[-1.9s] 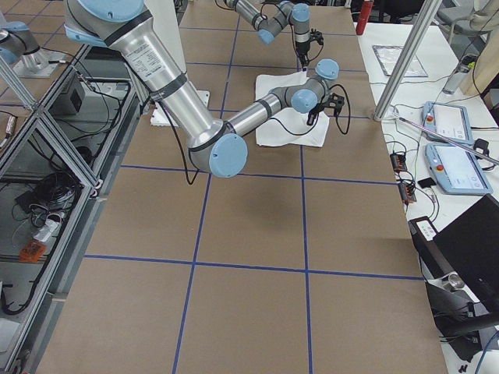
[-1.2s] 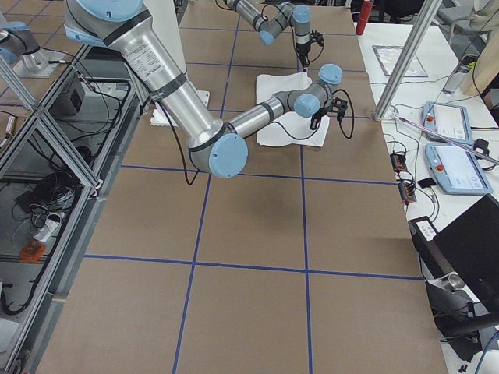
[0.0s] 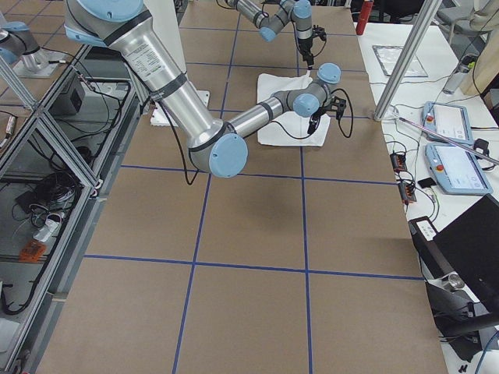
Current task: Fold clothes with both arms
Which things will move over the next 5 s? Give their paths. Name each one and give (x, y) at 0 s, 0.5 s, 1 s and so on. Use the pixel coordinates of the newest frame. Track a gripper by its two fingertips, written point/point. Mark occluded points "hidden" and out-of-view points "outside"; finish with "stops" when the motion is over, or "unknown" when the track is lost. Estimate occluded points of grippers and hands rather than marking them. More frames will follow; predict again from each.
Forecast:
white folded shirt: (292, 111) (292, 111) (292, 111) (292, 111) (292, 111) (292, 111) (281, 117) (263, 128) (244, 138) (235, 142) (232, 143)
robot's left gripper: (305, 62)/(309, 69) (304, 54)/(310, 63) (303, 48)/(309, 56) (304, 47)/(309, 56) (303, 47)/(309, 56) (303, 47)/(309, 56) (304, 46)/(309, 55) (305, 45)/(310, 54) (304, 44)/(309, 52) (303, 43)/(308, 52) (293, 53)/(297, 61)
robot's right gripper: (313, 120)/(310, 133) (293, 119)/(289, 135) (272, 129)/(268, 144) (266, 133)/(263, 147) (264, 136)/(262, 145) (262, 136)/(262, 136) (256, 138)/(256, 139) (234, 149)/(234, 149) (197, 143)/(197, 143) (180, 140)/(180, 142) (202, 116)/(199, 130)

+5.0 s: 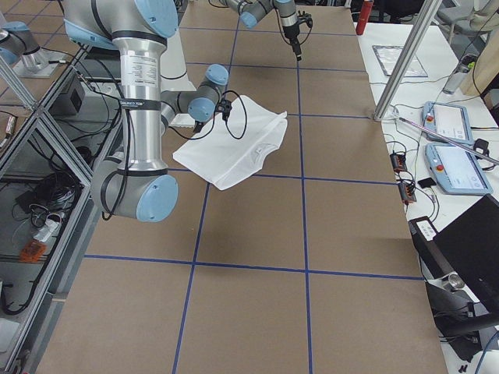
white folded shirt: (232, 143) (232, 143) (232, 143) (232, 143) (232, 143) (232, 143) (232, 143) (239, 136) (248, 128) (259, 121) (275, 115)
robot's left gripper: (293, 53)/(296, 62) (263, 74)/(267, 82) (244, 86)/(249, 94) (240, 92)/(246, 100) (235, 95)/(240, 103) (236, 96)/(241, 104) (240, 98)/(243, 103) (242, 99)/(242, 99) (257, 92)/(257, 93) (285, 80)/(285, 81) (311, 76)/(311, 76)
robot's right gripper: (203, 116)/(200, 130) (240, 98)/(235, 117) (255, 88)/(250, 108) (256, 87)/(251, 108) (256, 88)/(251, 108) (257, 89)/(252, 109) (257, 90)/(251, 110) (257, 91)/(251, 111) (257, 92)/(251, 112) stops

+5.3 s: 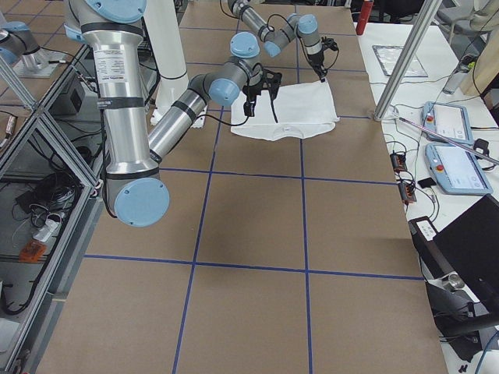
robot's left gripper: (321, 81)/(322, 81) (328, 82)/(331, 85) (326, 73)/(332, 81) (310, 60)/(315, 67) (295, 50)/(299, 56) (291, 49)/(295, 55) stops
robot's right gripper: (258, 96)/(253, 115) (260, 98)/(254, 118) (260, 103)/(255, 121) (257, 106)/(255, 122) (255, 105)/(257, 117) (245, 107)/(252, 116) (239, 111)/(247, 120) (238, 113)/(246, 122) stops

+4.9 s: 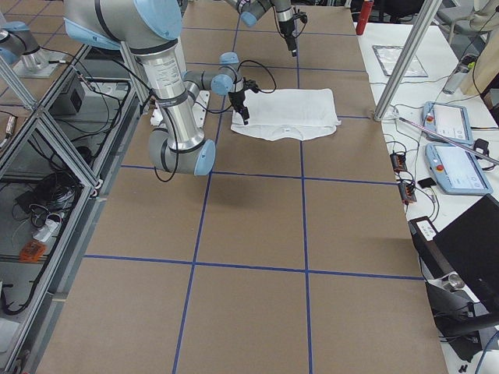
robot's left gripper: (290, 50)/(294, 56) (290, 51)/(294, 56) (291, 51)/(294, 57) (289, 51)/(293, 57) (267, 67)/(271, 72) (243, 83)/(249, 89) (233, 87)/(239, 94) stops
robot's right gripper: (239, 116)/(246, 125) (241, 120)/(249, 129) (242, 126)/(250, 134) (246, 121)/(254, 130) (248, 112)/(254, 123) (245, 109)/(250, 122) stops

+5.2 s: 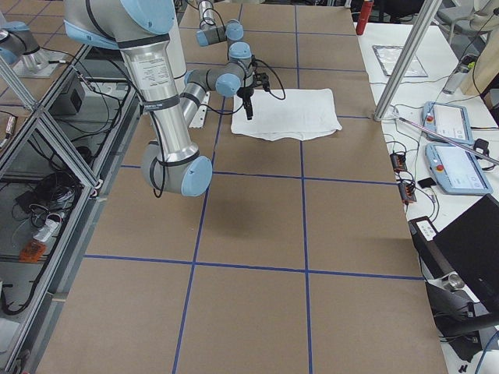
robot's right gripper: (246, 106)/(250, 119) (246, 104)/(250, 118) (246, 104)/(250, 118) (246, 104)/(250, 118) (245, 104)/(247, 119) (240, 106)/(235, 120) (242, 114)/(233, 125) (241, 118)/(232, 129) (240, 120)/(231, 131) stops

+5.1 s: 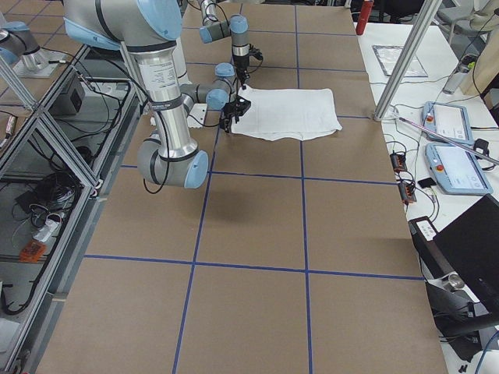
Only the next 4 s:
white folded shirt: (285, 114) (285, 114) (285, 114) (286, 114) (287, 114) (288, 113) (287, 113) (281, 111) (269, 109)
robot's left gripper: (244, 89)/(244, 89) (244, 89)/(244, 89) (244, 89)/(244, 89) (244, 89)/(244, 89) (244, 89)/(244, 89) (244, 89)/(244, 89) (242, 86)/(242, 86) (235, 77)/(236, 77) (221, 72)/(221, 73)
robot's right gripper: (237, 121)/(228, 132) (240, 119)/(230, 130) (240, 122)/(231, 132) (240, 123)/(232, 133) (241, 124)/(235, 131) (241, 123)/(240, 123) (241, 118)/(240, 119) (236, 110)/(236, 111) (223, 101)/(222, 102)

